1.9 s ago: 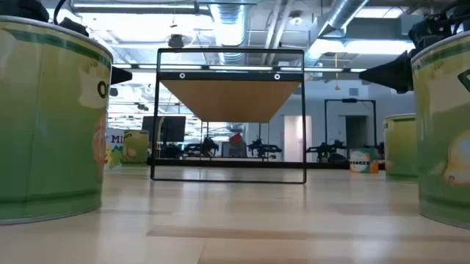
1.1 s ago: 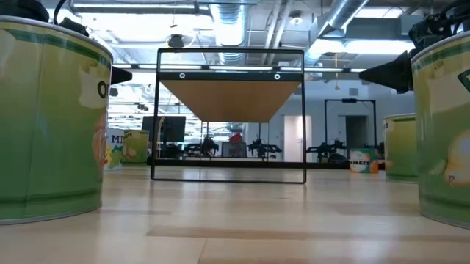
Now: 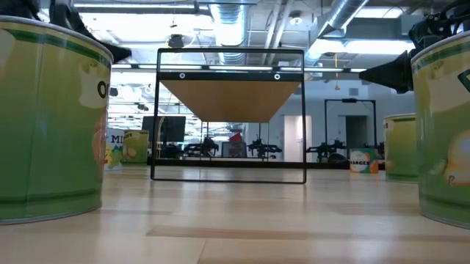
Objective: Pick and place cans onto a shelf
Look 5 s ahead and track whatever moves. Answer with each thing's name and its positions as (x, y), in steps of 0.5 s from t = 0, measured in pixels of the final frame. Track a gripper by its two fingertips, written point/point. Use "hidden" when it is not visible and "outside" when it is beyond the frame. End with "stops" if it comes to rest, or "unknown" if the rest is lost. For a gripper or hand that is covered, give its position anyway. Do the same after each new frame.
green food can: (135, 147) (135, 147) (135, 147) (135, 147) (135, 147) (135, 147) (135, 147) (138, 141) (155, 111) (177, 82) (197, 66)
robot's left gripper: (131, 51)/(131, 51) (140, 54)/(140, 54) (149, 90)/(149, 90) (151, 105)/(153, 105) (144, 119)/(147, 120) (139, 128)/(141, 129) (140, 129)/(142, 130) (137, 134)/(138, 135) (149, 109)/(149, 109) (179, 57)/(179, 57) (202, 64)/(202, 64)

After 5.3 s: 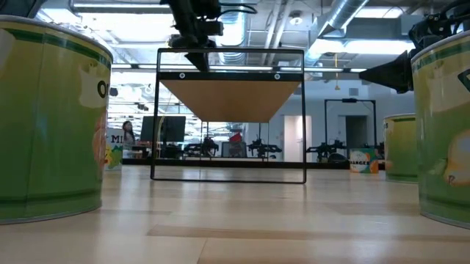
robot's left gripper: (207, 77)/(207, 77) (207, 78)/(207, 78) (208, 78)/(207, 78) (214, 57)/(214, 57) (194, 60)/(194, 60) (185, 93)/(185, 93) (196, 107)/(196, 107) (201, 103)/(201, 103) (201, 103)/(201, 103) (202, 96)/(202, 96) (202, 91)/(202, 91)

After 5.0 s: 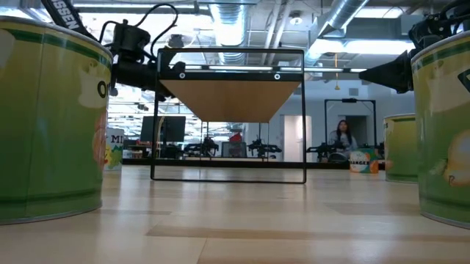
green food can: (444, 130) (444, 130) (444, 130) (444, 130) (444, 130) (443, 128) (439, 121) (422, 71) (293, 15) (262, 56) hidden
robot's left gripper: (202, 91)/(202, 91) (210, 82)/(210, 82) (200, 67)/(200, 67) (200, 69)/(200, 69) stops
robot's right gripper: (360, 78)/(360, 79) (360, 78)/(360, 79) (362, 59)/(361, 60) (359, 53)/(358, 54) (397, 44)/(393, 53) outside/(458, 72) (469, 88)/(463, 95) (416, 39)/(416, 40) outside (268, 50)/(268, 50) (260, 75)/(260, 75)

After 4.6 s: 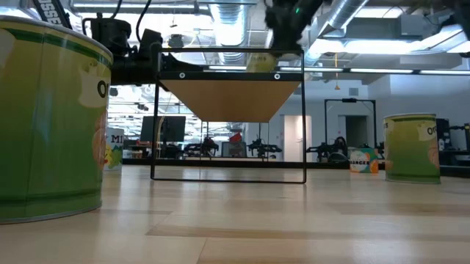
robot's right gripper: (266, 62)/(267, 62) (260, 76)/(260, 77) (260, 77)/(260, 78) (258, 77)/(260, 78) (262, 46)/(262, 46) (283, 45)/(283, 45) (271, 75)/(271, 75) (255, 89)/(255, 89) (262, 90)/(263, 90) (255, 97)/(255, 97) (260, 95)/(260, 95)

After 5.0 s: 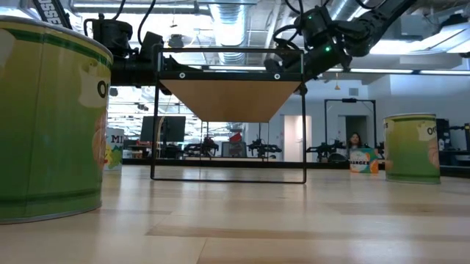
robot's right gripper: (260, 95)/(260, 95) (261, 92)/(261, 92) (261, 91)/(261, 92) (260, 89)/(260, 89) (256, 90)/(256, 90) (254, 89)/(254, 89) (250, 86)/(250, 86) (250, 78)/(250, 78) (270, 60)/(270, 60) (301, 54)/(301, 54) (314, 58)/(314, 58)

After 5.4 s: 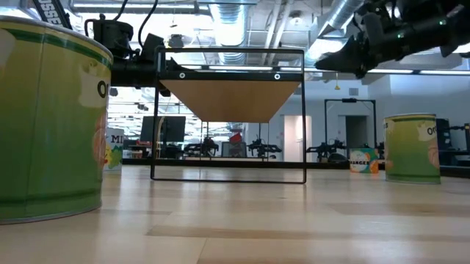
small teal oranges can: (363, 161) (363, 161) (363, 161) (363, 161) (363, 161) (363, 161) (363, 161) (362, 158) (357, 148) hidden hidden
robot's right gripper: (317, 65)/(317, 65) (344, 92)/(344, 92) (364, 101)/(364, 101) (366, 118)/(367, 118) (368, 124)/(372, 124) (369, 139)/(378, 136) (351, 143)/(358, 140) (357, 156)/(361, 153) (355, 143)/(355, 143) (333, 85)/(333, 85) (266, 61)/(266, 61)

